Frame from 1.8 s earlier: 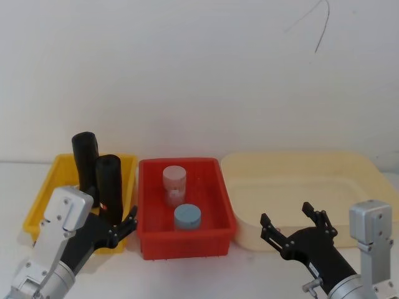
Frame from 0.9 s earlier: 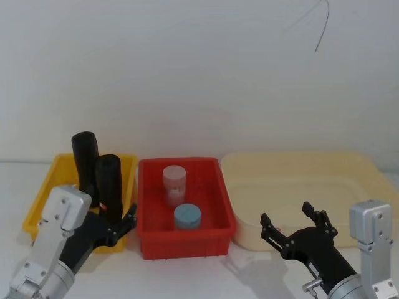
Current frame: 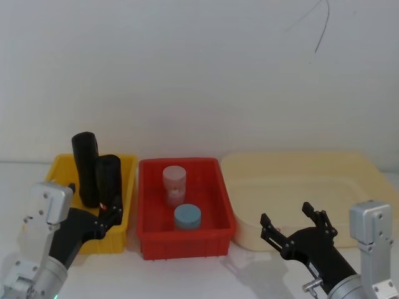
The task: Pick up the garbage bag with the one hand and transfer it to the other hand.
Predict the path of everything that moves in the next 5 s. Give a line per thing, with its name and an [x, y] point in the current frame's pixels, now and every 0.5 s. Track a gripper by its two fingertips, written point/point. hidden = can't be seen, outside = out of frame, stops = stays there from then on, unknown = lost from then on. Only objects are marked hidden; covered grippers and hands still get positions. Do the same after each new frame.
black garbage bag roll: [110, 190] [110, 190] [110, 190] [111, 179] [112, 167] [129, 150] [162, 138] [207, 146] [251, 161] [296, 176] [300, 178]
robot's left gripper: [75, 185]/[118, 198] [80, 181]/[121, 193] [90, 171]/[129, 182] [101, 162]/[127, 168] [103, 142]/[124, 147] [118, 110]/[140, 117] [156, 99]/[177, 108] [209, 106]/[228, 116] [268, 122]/[286, 133] [299, 135]/[316, 147] [305, 138]/[323, 150]

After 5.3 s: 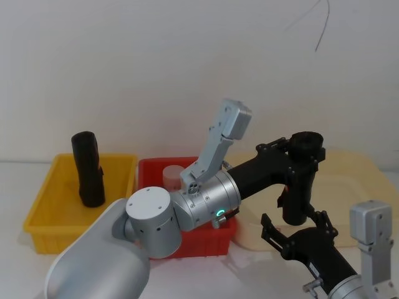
black garbage bag roll: [301, 178] [302, 179] [302, 179] [302, 179] [302, 179] [302, 179] [302, 179] [303, 178] [320, 180] [341, 182] [353, 184]
robot's left gripper: [306, 139]/[323, 151] [306, 140]/[324, 152] [306, 140]/[324, 152] [306, 140]/[324, 152] [306, 140]/[324, 152] [306, 140]/[324, 152] [306, 140]/[324, 152] [303, 137]/[328, 154] [299, 135]/[332, 158] [299, 135]/[331, 158] [296, 134]/[328, 156]
robot's right gripper: [263, 220]/[302, 208] [271, 220]/[312, 208] [275, 220]/[316, 208] [276, 214]/[316, 203] [276, 204]/[316, 193] [275, 197]/[304, 190] [279, 194]/[298, 189] [280, 193]/[299, 188] [292, 187]/[312, 183] [329, 173]/[348, 170] [348, 161]/[382, 157]

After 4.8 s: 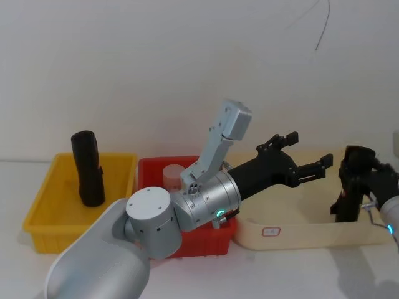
black garbage bag roll: [353, 184] [353, 185] [347, 187] [339, 190] [332, 192] stops
small jar with blue lid: [188, 224] [188, 224] [188, 224] [188, 224] [188, 224] [188, 224] [188, 224] [188, 224] [188, 224] [188, 223] [193, 215]
robot's left gripper: [299, 135]/[331, 158] [278, 122]/[312, 144] [225, 99]/[263, 120] [183, 88]/[224, 107] [169, 85]/[211, 104] [165, 84]/[207, 103] stops
robot's right gripper: [343, 166]/[369, 163] [352, 146]/[392, 139] [331, 116]/[373, 105] [287, 128]/[326, 113] [232, 180]/[267, 162] [187, 226]/[220, 204] [179, 231]/[211, 210] [177, 222]/[208, 202] [176, 219]/[206, 199] [176, 220]/[206, 201] [177, 222]/[206, 203]

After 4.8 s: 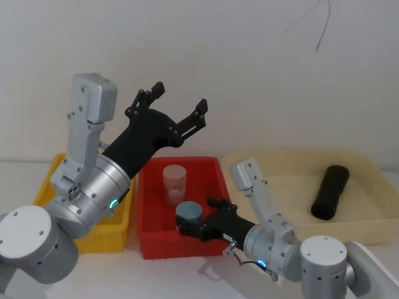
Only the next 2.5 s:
small jar with blue lid: [189, 222] [200, 204] [211, 186] [223, 169] [245, 178] [267, 186]
robot's right gripper: [177, 222]/[206, 203] [180, 219]/[203, 205] [187, 210]/[206, 199] [215, 160]/[235, 151] [264, 132]/[286, 125] [277, 165]/[305, 156]

